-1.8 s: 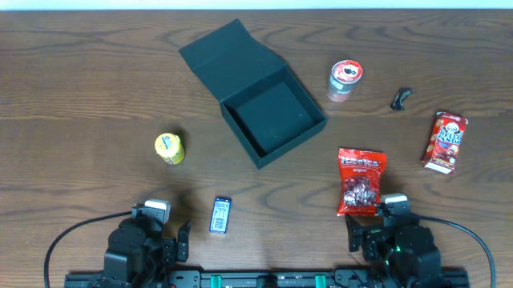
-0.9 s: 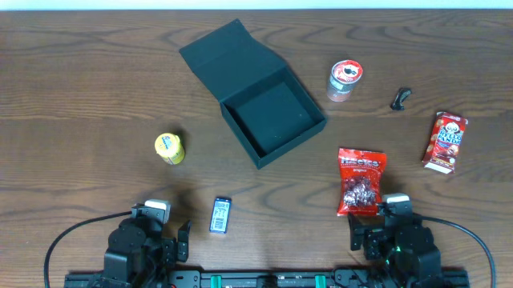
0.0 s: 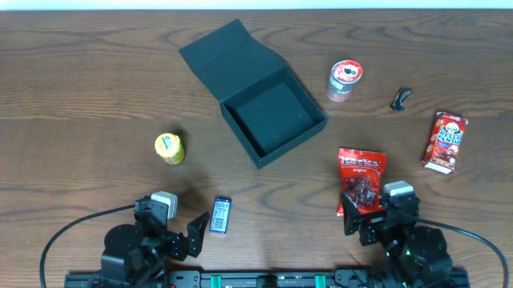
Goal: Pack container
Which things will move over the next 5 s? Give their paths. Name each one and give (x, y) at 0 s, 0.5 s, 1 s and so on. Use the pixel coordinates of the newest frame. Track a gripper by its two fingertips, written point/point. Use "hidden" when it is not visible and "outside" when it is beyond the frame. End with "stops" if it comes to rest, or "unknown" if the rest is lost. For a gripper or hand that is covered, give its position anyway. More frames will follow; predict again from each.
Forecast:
robot's left gripper: (171, 204)/(206, 215) (164, 189)/(203, 200) (188, 156)/(224, 164) (192, 167)/(227, 169) (201, 149)/(234, 145) (190, 143)/(224, 132) (178, 148)/(213, 136) (180, 159)/(214, 147) (182, 154)/(215, 142) (184, 145)/(217, 134) (186, 141)/(218, 129)
robot's right gripper: (343, 196)/(384, 186) (342, 181)/(384, 171) (323, 171)/(364, 163) (317, 172)/(355, 167) (311, 144)/(350, 141) (316, 130)/(355, 126) (326, 124)/(363, 125) (336, 119)/(372, 126) (336, 116)/(372, 124) (334, 116)/(369, 124) (333, 110)/(368, 119)

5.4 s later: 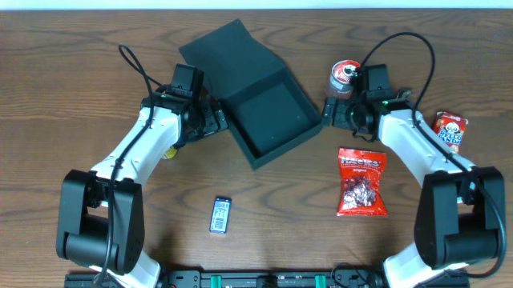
dark box with hinged lid: (252, 94) (261, 92) (266, 91) stops
robot's left gripper: (189, 135)/(221, 123) (193, 130)/(225, 118) (194, 128)/(226, 116) (182, 119)/(218, 110) (139, 140)/(184, 131) (131, 154)/(177, 145) stops
robot's right gripper: (324, 114)/(359, 121) (314, 127)/(349, 132) (309, 137)/(343, 142) (315, 126)/(352, 128) (337, 133)/(380, 127) (412, 135)/(455, 154) (419, 117)/(458, 138) (390, 139)/(428, 158) (355, 174)/(392, 187) (355, 179)/(391, 194) (351, 182)/(386, 198)

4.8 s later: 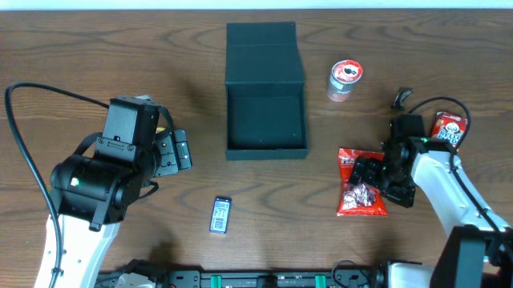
red candy bag: (362, 182) (362, 183) (364, 186) (365, 188) (366, 186) (345, 146) (290, 123) (282, 117) (284, 116) (281, 118) (281, 120)
robot's right gripper: (352, 182)/(387, 197) (351, 185)/(384, 200) (358, 189)/(377, 198) (363, 191)/(371, 195) (365, 192)/(370, 194) (343, 148)/(348, 149) (285, 121)/(289, 123) (282, 120)/(286, 121) (283, 120)/(287, 121) (281, 121)/(285, 122) (283, 124)/(287, 126)

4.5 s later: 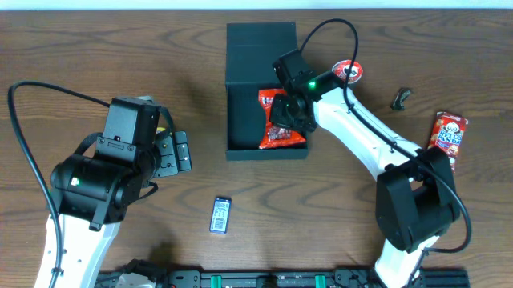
robot's left gripper: (133, 152)/(179, 146) (133, 152)/(180, 146) (133, 152)/(179, 146) (132, 152)/(179, 147) (132, 153)/(179, 148) (131, 154)/(178, 151) (131, 153)/(178, 150) (135, 149)/(182, 147) (136, 148)/(182, 145) (137, 145)/(183, 142) (137, 143)/(184, 141)
robot's right gripper: (281, 121)/(285, 122) (283, 124)/(287, 126) (272, 121)/(298, 128) (276, 96)/(318, 101) (317, 121)/(361, 122) (324, 127)/(364, 131) (339, 110)/(377, 115) (323, 107)/(358, 102) (325, 95)/(361, 91) (330, 92)/(366, 89) (329, 86)/(364, 84)

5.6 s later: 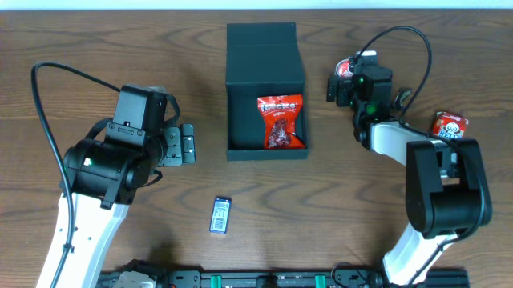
small red-lidded Pringles can: (347, 79) (347, 79) (348, 79) (348, 79) (349, 78) (350, 78) (347, 80) (302, 99) (267, 113) (257, 117) (249, 127)
robot's left gripper: (138, 140)/(184, 138) (138, 139)/(185, 138) (138, 139)/(185, 138) (138, 139)/(185, 138) (138, 139)/(185, 138) (138, 139)/(185, 138) (140, 139)/(186, 139) (133, 146)/(181, 145) (119, 169)/(169, 166) (117, 178)/(167, 175) (117, 178)/(167, 175)
robot's right gripper: (333, 77)/(368, 75) (331, 82)/(364, 80) (335, 82)/(361, 81) (337, 82)/(359, 81) (338, 82)/(358, 81) (338, 82)/(358, 81) (343, 77)/(364, 76) (274, 108)/(292, 106) (232, 119)/(250, 119) (245, 121)/(263, 121) (238, 137)/(255, 136)

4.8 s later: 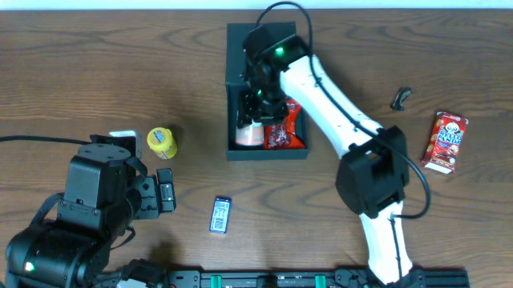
dark box with hinged lid: (265, 91) (265, 94) (265, 94) (257, 96) stops
red candy bag: (281, 122) (281, 126) (281, 126) (273, 128) stops
small red-lidded Pringles can: (251, 122) (247, 133) (246, 133) (233, 130) (233, 130) (233, 130) (233, 130) (233, 130) (233, 131) (233, 132) (232, 135)
robot's left gripper: (117, 178)/(167, 175) (117, 178)/(167, 175) (117, 178)/(167, 175) (117, 178)/(167, 175) (118, 172)/(168, 173) (168, 144)/(211, 150) (239, 118)/(273, 127) (250, 108)/(282, 116) (232, 96)/(263, 101) (236, 103)/(267, 108) (232, 113)/(263, 117)
robot's right gripper: (241, 128)/(258, 128) (238, 138)/(255, 137) (237, 137)/(254, 137) (223, 138)/(258, 136) (227, 110)/(266, 106) (307, 101)/(357, 90) (333, 92)/(385, 86) (333, 92)/(385, 85) stops

